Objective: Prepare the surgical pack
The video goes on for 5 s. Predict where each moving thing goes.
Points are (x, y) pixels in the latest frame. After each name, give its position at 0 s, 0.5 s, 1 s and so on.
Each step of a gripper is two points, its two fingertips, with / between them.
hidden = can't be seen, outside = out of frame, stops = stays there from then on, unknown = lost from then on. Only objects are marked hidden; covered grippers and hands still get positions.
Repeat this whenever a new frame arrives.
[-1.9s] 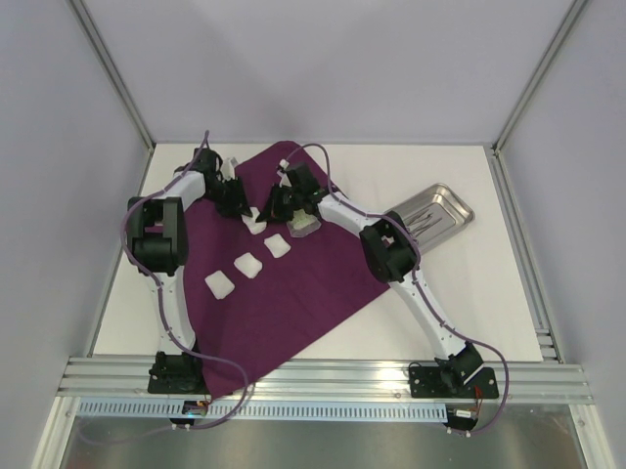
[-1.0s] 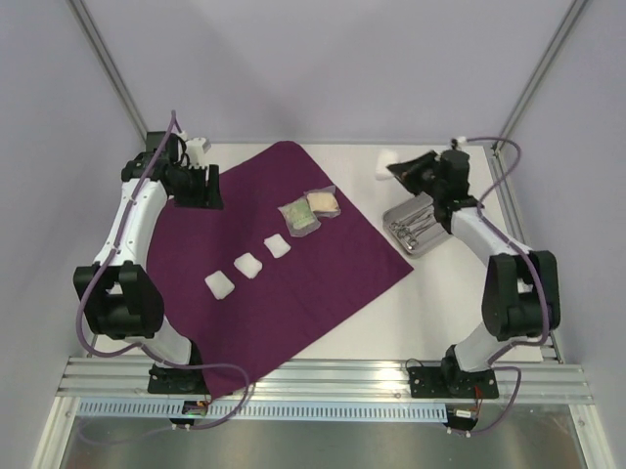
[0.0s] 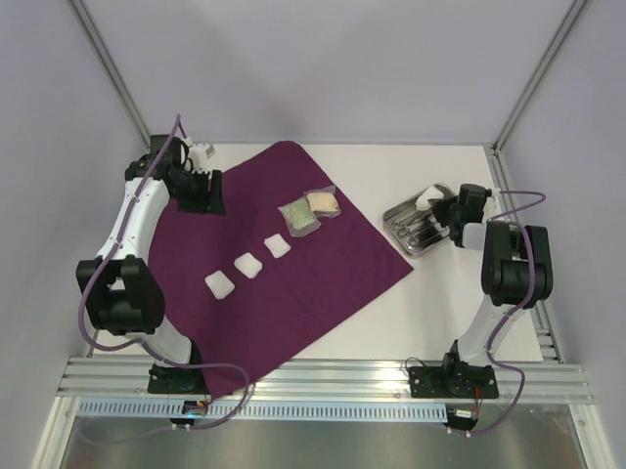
white gauze pad: (219, 284) (219, 284) (219, 284) (219, 284) (219, 285) (220, 287) (221, 287) (232, 275) (247, 264) stops
robot's left gripper: (206, 211)/(226, 212) (206, 212)/(226, 213) (203, 214)/(223, 216) (201, 272)/(218, 276) (203, 273)/(214, 276) (209, 279)/(216, 282) (214, 284)/(214, 284) (225, 272)/(225, 272) (243, 258)/(243, 258) (242, 260)/(242, 260) (231, 253)/(240, 256)
robot's right gripper: (432, 201)/(432, 202) (433, 206)/(434, 210) (434, 193)/(440, 209) (414, 177)/(426, 191) (361, 210)/(377, 216) (354, 222)/(371, 226) (356, 220)/(373, 224) (355, 221)/(372, 225) stops

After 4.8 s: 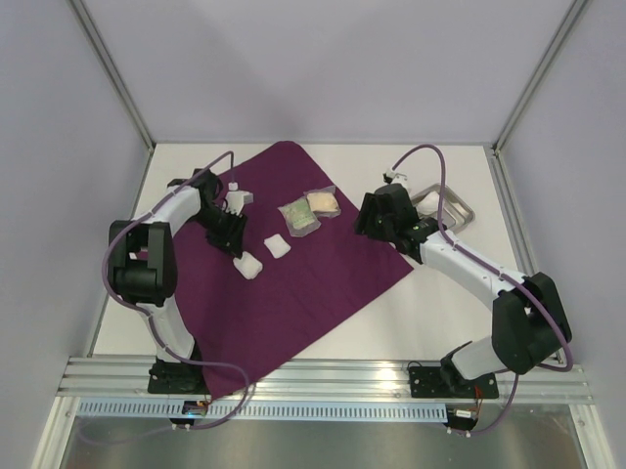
white gauze pad: (248, 265) (248, 265) (248, 265) (251, 262) (261, 253) (274, 247) stops
white gauze pad: (248, 265) (248, 265) (248, 265) (251, 262) (261, 253) (274, 247) stops
robot's left gripper: (233, 254)/(243, 257) (234, 260)/(243, 262) (238, 262)/(244, 263) (244, 260)/(244, 260) (259, 242)/(259, 242) (272, 240)/(272, 240) (269, 238)/(269, 238) (270, 240)/(270, 240) (271, 241)/(271, 241) (272, 242)/(272, 242) (258, 233)/(273, 241)
robot's right gripper: (355, 225)/(373, 229) (357, 226)/(375, 230) (357, 226)/(375, 230) (357, 227)/(375, 230) (358, 226)/(376, 230) (358, 226)/(376, 230) (325, 231)/(342, 233) (280, 235)/(296, 237) (278, 238)/(291, 241) (275, 244)/(282, 246) (276, 245)/(279, 246)

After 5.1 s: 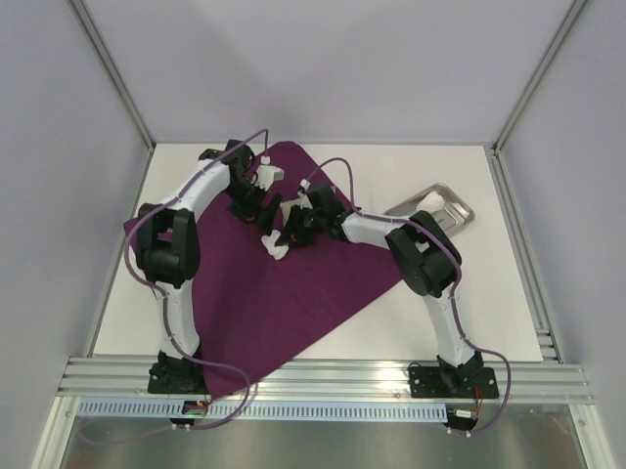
white gauze pad: (275, 245) (289, 214) (375, 185) (440, 199) (444, 214) (445, 214) (449, 218) (455, 221) stops
white gauze pad: (275, 245) (289, 215) (375, 186) (440, 199) (444, 214) (445, 214) (449, 218) (455, 221) stops
white gauze pad: (275, 246) (289, 216) (375, 187) (440, 200) (444, 214) (445, 214) (449, 218) (455, 221) stops
robot's left gripper: (251, 223)/(271, 234) (211, 215)/(238, 232) (180, 249)/(211, 265) (186, 253)/(216, 267) (187, 253)/(217, 267) (187, 252)/(217, 267) (187, 252)/(218, 266) (188, 251)/(218, 266) (188, 249)/(218, 264) (185, 255)/(216, 269) (187, 255)/(217, 270)
robot's right gripper: (277, 243)/(279, 244) (291, 215)/(294, 216) (377, 186)/(380, 188) (444, 203)/(446, 206) (447, 216)/(448, 219) (448, 213)/(449, 216) (449, 208)/(453, 222) (468, 198)/(473, 215) (460, 214)/(462, 217) (368, 174)/(389, 179) (302, 210)/(317, 207)

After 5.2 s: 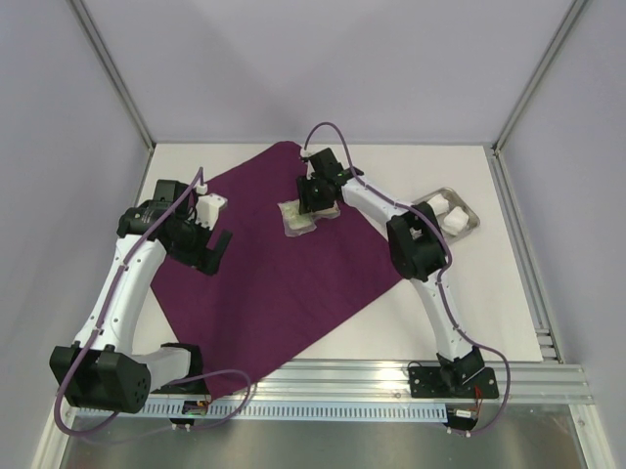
green glove packet: (297, 217) (296, 220) (329, 218) (404, 217) (407, 219) (410, 221) stops
beige glove packet: (322, 203) (322, 203) (322, 203) (322, 203) (322, 203) (322, 203) (324, 204) (328, 206) (333, 207) (357, 208) (400, 213)
robot's right gripper: (302, 212)/(314, 209) (298, 216)/(298, 216) (319, 206)/(319, 206) (410, 221)/(411, 222) (419, 223)/(419, 224) (415, 213)/(424, 226) (339, 175)/(357, 179) (326, 205)/(332, 207) (331, 214)/(331, 214) (357, 202)/(357, 202) (422, 220)/(422, 220)

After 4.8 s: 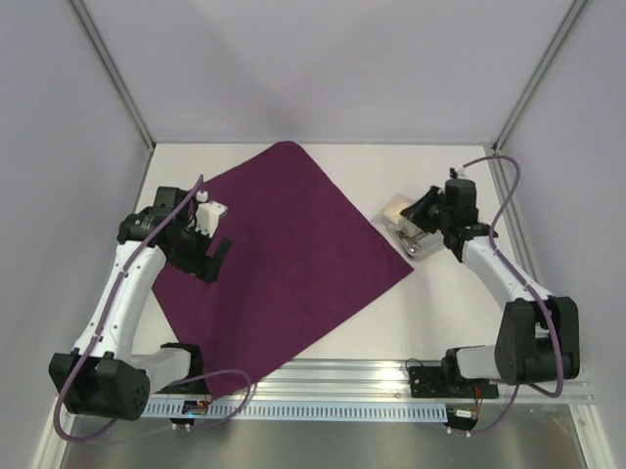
beige glove packet: (396, 210) (408, 219) (420, 228) (429, 235) stops
robot's right gripper: (402, 212)/(402, 212) (438, 234)/(438, 234) (430, 243)/(430, 243) (437, 222)/(450, 234) (440, 230)/(441, 230) (435, 238)/(435, 238) (391, 218)/(407, 218) (398, 242)/(408, 240) (396, 244)/(403, 242) stops

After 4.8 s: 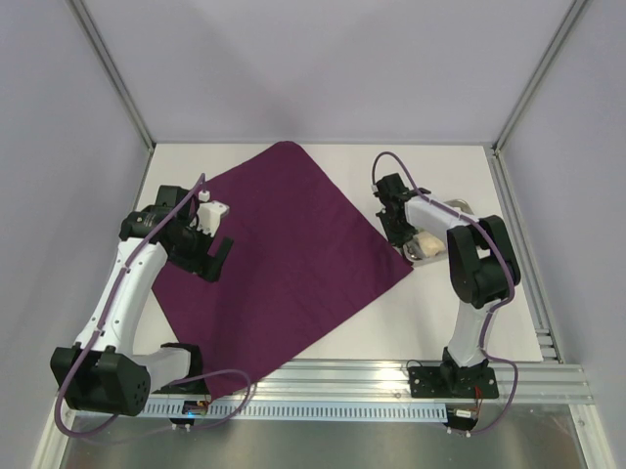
white gauze stack: (448, 211) (446, 200) (391, 201) (331, 208) (277, 228) (256, 234) (256, 234) (256, 234) (256, 234) (255, 236) (242, 245)
white gauze pad: hidden (463, 218) (410, 214) (354, 217) (303, 231) (283, 234) (283, 234) (283, 234) (283, 234) (281, 235) (266, 236)
white gauze pad: hidden (463, 218) (410, 214) (354, 217) (303, 231) (283, 234) (283, 234) (283, 234) (283, 234) (281, 235) (266, 236)
white gauze pad: hidden (463, 218) (410, 214) (354, 217) (303, 231) (283, 234) (283, 234) (283, 234) (283, 234) (281, 235) (266, 236)
beige glove packet: (429, 243) (428, 230) (382, 234) (341, 240) hidden (278, 263) stops
steel tray: (437, 232) (438, 218) (388, 220) (334, 228) (287, 248) (267, 256) (267, 256) (267, 256) (267, 256) (267, 256) (263, 260)
steel surgical instruments: (420, 239) (420, 229) (374, 234) (334, 242) hidden hidden hidden (264, 275) stops
robot's left gripper: (189, 263)/(219, 278) (190, 264)/(219, 278) (170, 270)/(200, 280) (159, 278)/(190, 288) (146, 281)/(179, 287) (150, 283)/(182, 289) (151, 281)/(183, 287) (153, 282)/(186, 289) (158, 285)/(190, 291) stops
robot's right gripper: (399, 245)/(400, 244) (398, 233)/(399, 232) (362, 237)/(363, 236) (307, 262)/(307, 261) (272, 290)/(272, 289) (255, 303)/(257, 286) (254, 298)/(268, 282) (294, 294)/(306, 292) (289, 286)/(297, 286) (291, 286)/(297, 286) (300, 275)/(300, 275)

